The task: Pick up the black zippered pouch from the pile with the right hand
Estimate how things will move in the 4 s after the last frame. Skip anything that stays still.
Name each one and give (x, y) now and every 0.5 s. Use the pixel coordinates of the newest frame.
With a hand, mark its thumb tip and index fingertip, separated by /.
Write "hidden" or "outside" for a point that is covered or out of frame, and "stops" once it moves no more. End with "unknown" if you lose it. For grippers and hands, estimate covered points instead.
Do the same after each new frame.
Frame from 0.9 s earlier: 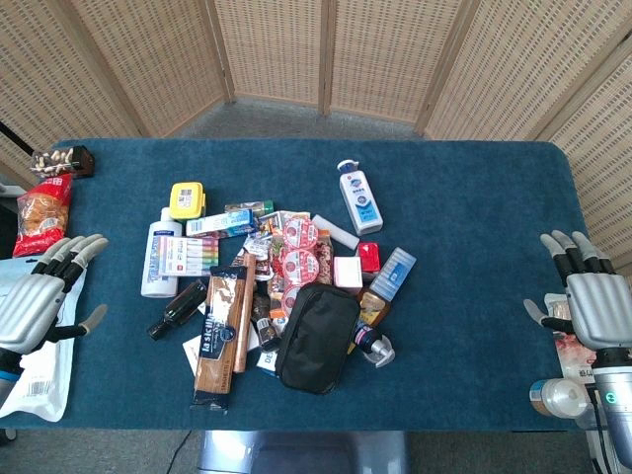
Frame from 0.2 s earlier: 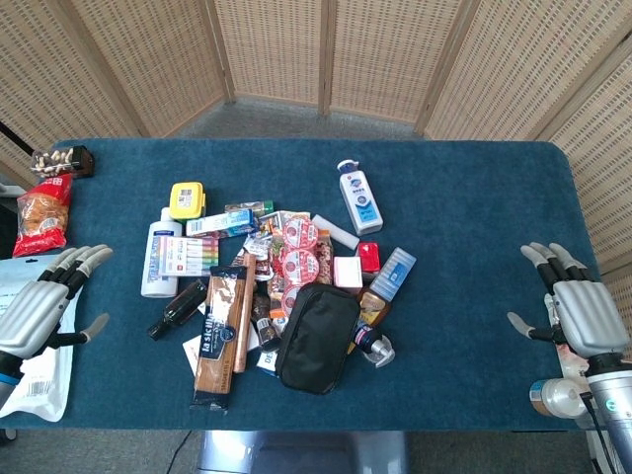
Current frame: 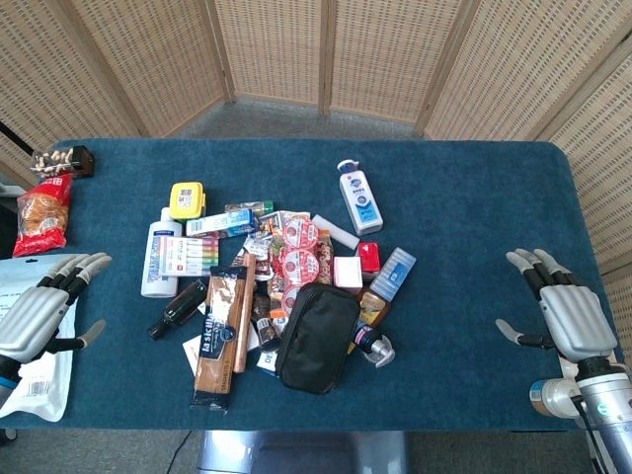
black zippered pouch: (317, 338) (317, 338) (317, 338) (316, 338) (308, 348) (306, 343) (318, 306) (329, 268) (341, 250)
left robot hand: (104, 322)/(111, 259) (98, 320)/(105, 258) (90, 315)/(95, 253) (81, 312)/(83, 250) (77, 310)/(77, 246) (77, 306)/(76, 243) (84, 304)/(83, 243) stops
right robot hand: (498, 322)/(509, 255) (431, 339)/(430, 274) (376, 344)/(360, 284) (345, 337)/(325, 282) (320, 333)/(297, 285) (313, 320)/(293, 279) (326, 286)/(307, 248) (340, 252)/(323, 214) (354, 235)/(339, 198)

